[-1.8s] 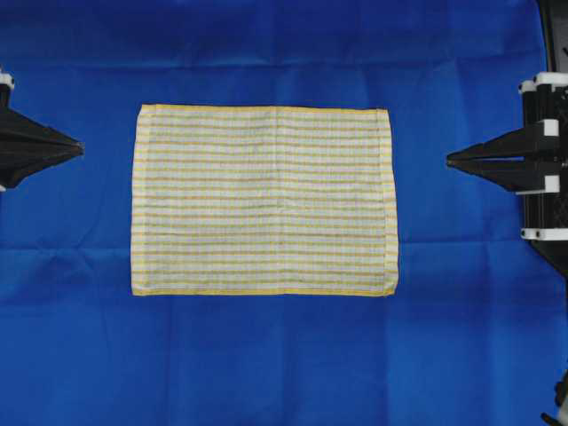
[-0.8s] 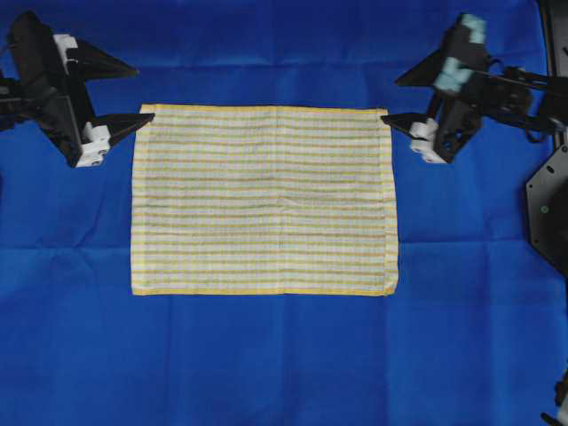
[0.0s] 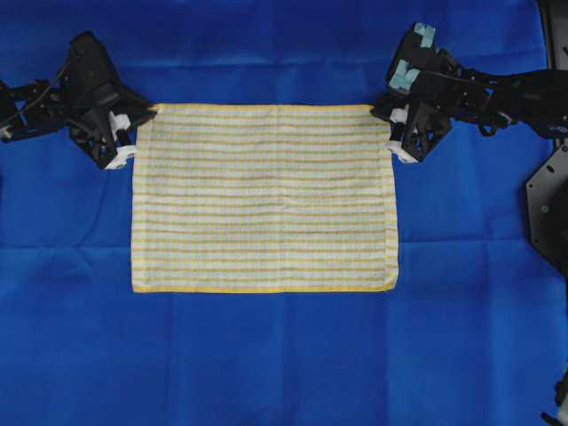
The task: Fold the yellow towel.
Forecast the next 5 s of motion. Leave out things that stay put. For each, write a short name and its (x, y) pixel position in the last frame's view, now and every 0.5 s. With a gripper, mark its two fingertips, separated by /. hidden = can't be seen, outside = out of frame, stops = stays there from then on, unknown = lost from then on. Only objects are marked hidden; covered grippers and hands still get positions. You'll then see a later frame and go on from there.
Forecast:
yellow checked towel: (264, 198) (264, 198) (264, 187) (264, 201) (263, 217) (261, 233) stops
robot's left gripper: (147, 106)/(152, 116) (149, 109)/(152, 114) (143, 92)/(146, 97) (145, 106)/(148, 112) (143, 188)/(143, 194) (135, 238)/(135, 244) (134, 242)/(134, 249) (139, 238)/(137, 269) (144, 197)/(146, 243) (146, 166)/(154, 209) (143, 186)/(146, 201)
robot's right gripper: (376, 112)/(381, 104) (379, 112)/(384, 105) (382, 98)/(387, 91) (381, 111)/(386, 104) (383, 187)/(386, 179) (386, 241)/(387, 233) (384, 257)/(385, 248) (380, 282)/(383, 246) (375, 258)/(383, 211) (377, 219)/(392, 177) (382, 211)/(391, 187)

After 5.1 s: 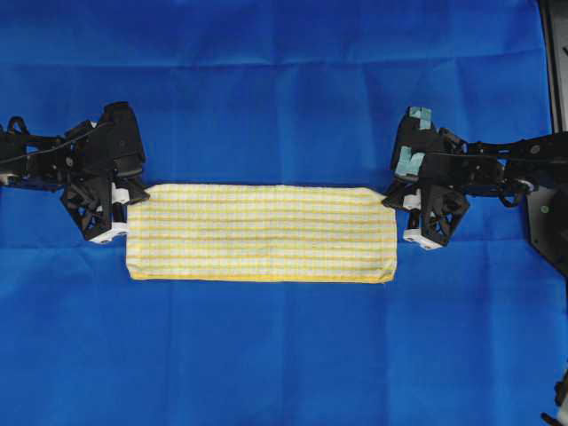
yellow checked towel: (261, 233) (261, 233) (264, 216) (273, 196) (294, 172) (331, 163) (344, 169) (341, 170) (319, 180) (303, 192) (285, 197)
robot's left gripper: (142, 191)/(144, 198) (145, 190)/(146, 196) (144, 190)/(145, 196) (158, 213)/(158, 219) (231, 271)/(231, 278) (331, 293)/(331, 301) (361, 297)/(361, 305) (358, 297)/(357, 305) (321, 300)/(321, 307) (282, 310)/(281, 318) (277, 294)/(272, 330)
robot's right gripper: (385, 203)/(388, 195) (384, 201)/(386, 194) (390, 194)/(392, 186) (369, 149)/(371, 142) (344, 67)/(348, 61) (342, 31)/(347, 26) (344, 29)/(348, 24) (343, 33)/(347, 28) (313, 45)/(317, 40) (277, 61)/(281, 56) (273, 67)/(281, 56)

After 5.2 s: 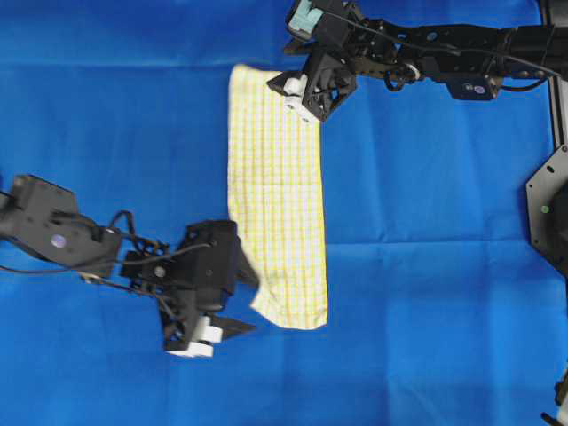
yellow checked towel: (277, 197) (276, 201) (276, 202) (276, 202) (276, 202) (276, 200) (275, 193) (274, 187) (273, 190) (273, 212) (273, 229)
robot's left gripper: (261, 282)/(255, 331) (192, 217)/(190, 265) (194, 157)/(198, 211) (203, 101)/(217, 151) (219, 58)/(242, 102) (230, 61)/(251, 92) (242, 73)/(245, 77) (240, 51)/(243, 56) (244, 61)/(247, 66) (241, 134)/(243, 139) (237, 237)/(237, 243)
robot's right gripper: (263, 82)/(290, 46) (304, 78)/(328, 41) (327, 138)/(343, 93) (325, 97)/(349, 56) (306, 83)/(334, 50) (300, 91)/(328, 63) (308, 82)/(313, 76) (308, 66)/(314, 61) (311, 65)/(317, 59) (320, 136)/(325, 129) (318, 207)/(321, 199)

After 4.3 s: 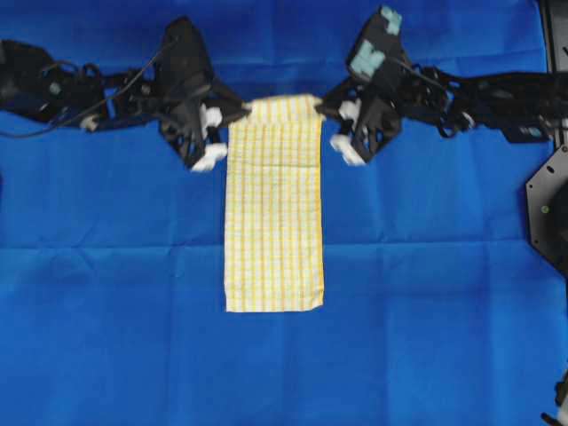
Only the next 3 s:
yellow checked towel: (273, 205) (273, 222) (273, 240) (273, 247) stops
robot's left gripper: (247, 105)/(249, 111) (235, 199)/(236, 204) (238, 271)/(237, 278) (236, 282)/(235, 289) (236, 278)/(234, 297) (212, 249)/(207, 296) (146, 201)/(140, 248)
robot's right gripper: (316, 106)/(322, 100) (319, 180)/(323, 172) (317, 241)/(319, 232) (312, 260)/(314, 251) (311, 278)/(317, 247) (321, 289)/(321, 235) (423, 259)/(411, 199)

